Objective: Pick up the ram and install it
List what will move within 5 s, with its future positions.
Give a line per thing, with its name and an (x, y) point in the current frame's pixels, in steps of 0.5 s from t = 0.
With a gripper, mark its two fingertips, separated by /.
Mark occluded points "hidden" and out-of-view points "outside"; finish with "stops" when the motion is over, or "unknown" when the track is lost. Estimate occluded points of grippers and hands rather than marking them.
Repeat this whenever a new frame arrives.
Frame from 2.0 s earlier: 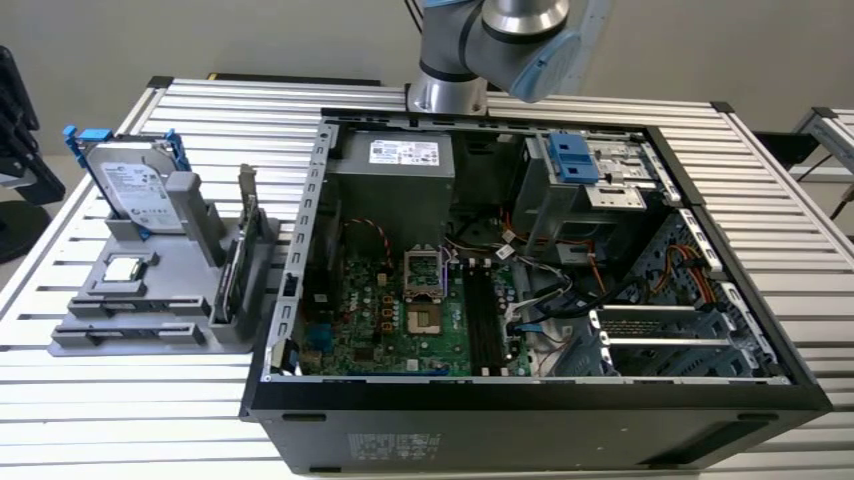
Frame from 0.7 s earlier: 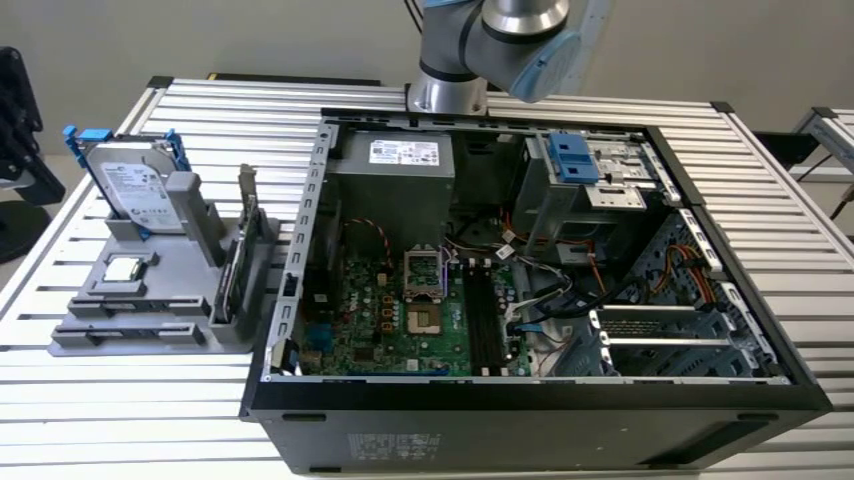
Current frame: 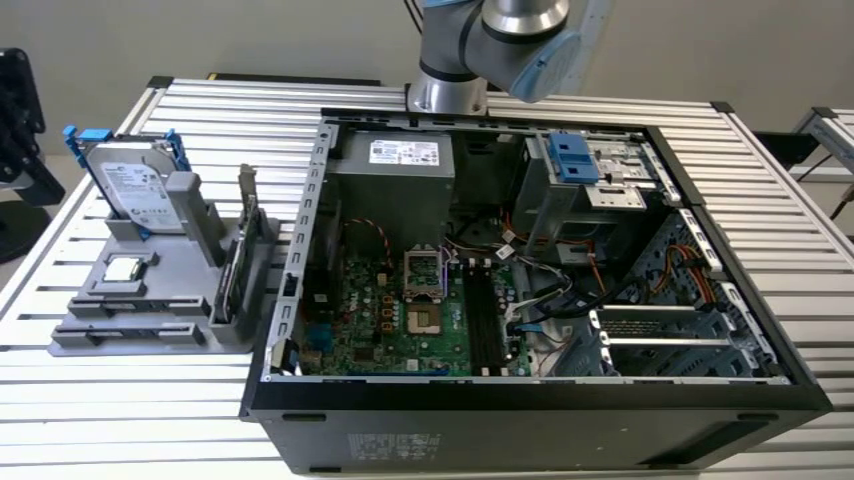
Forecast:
gripper: (43, 202)/(43, 202) (43, 203)/(43, 203) (42, 203)/(42, 203) (41, 204)/(41, 204) (40, 204)/(40, 204) (39, 205)/(39, 205) (38, 205)/(38, 205) (38, 205)/(38, 205) outside/(63, 156) stops

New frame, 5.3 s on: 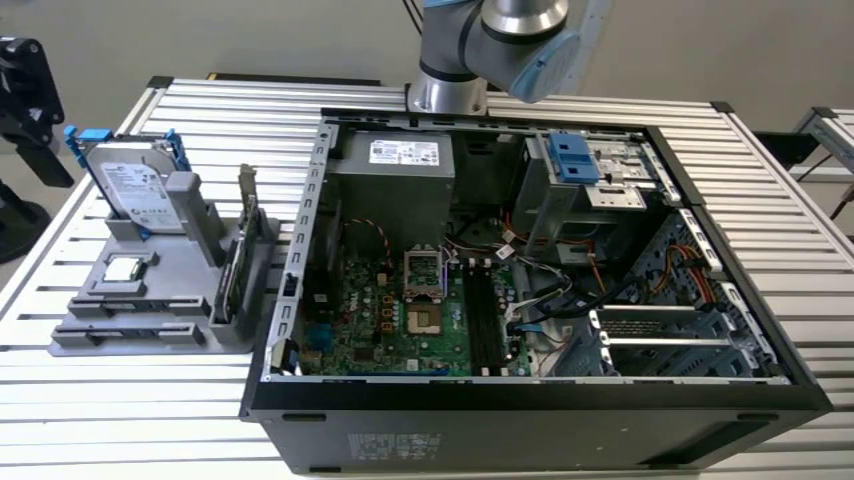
gripper: outside/(63, 157) outside/(59, 158) outside/(57, 161) outside/(58, 161) outside/(58, 162) outside/(60, 165) outside/(63, 168) outside/(64, 171) outside/(67, 174) outside/(69, 177) outside/(71, 180)

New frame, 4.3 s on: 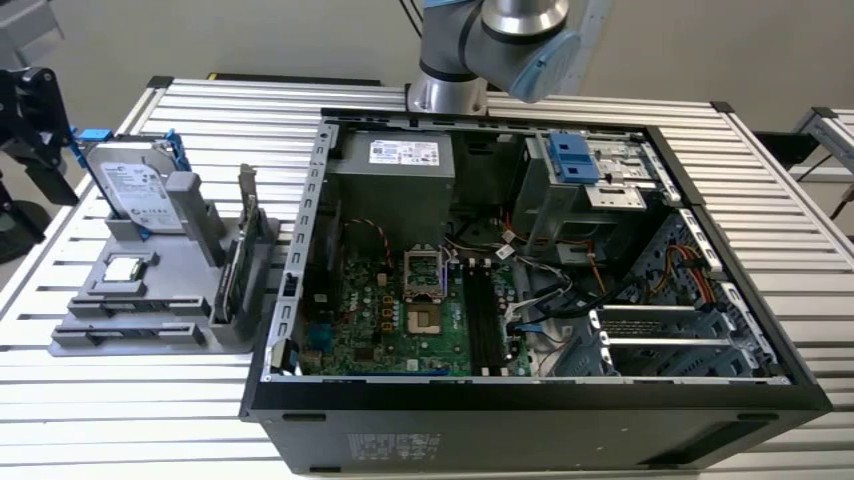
gripper: outside/(68, 176) outside/(70, 179) (1, 260)/(72, 182) (3, 263)/(74, 185) (6, 266)/(77, 188) (10, 269)/(79, 191) (13, 272)/(81, 194) (16, 275)/(83, 197) (18, 277)/(85, 199) stops

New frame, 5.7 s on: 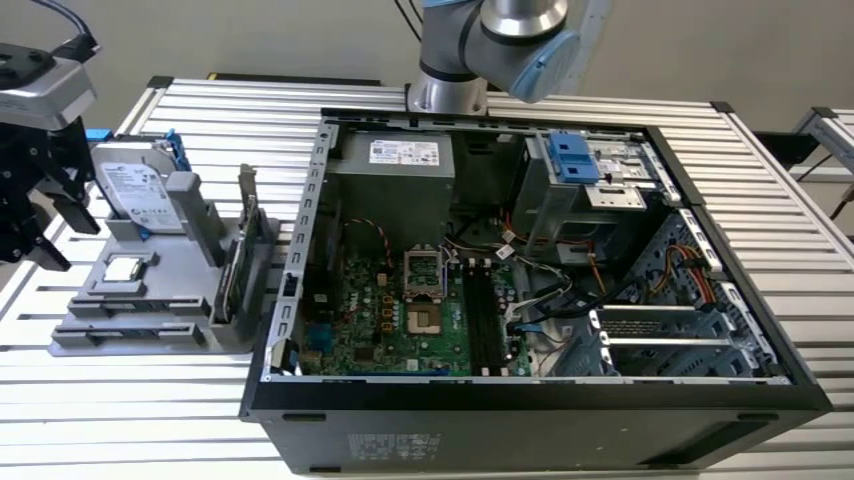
gripper: (26, 284)/(90, 207) (28, 286)/(92, 209) (30, 288)/(93, 211) (33, 290)/(95, 213) (35, 292)/(96, 216) (37, 294)/(98, 218) (39, 296)/(99, 220) (41, 298)/(101, 222) (43, 300)/(102, 224) stops

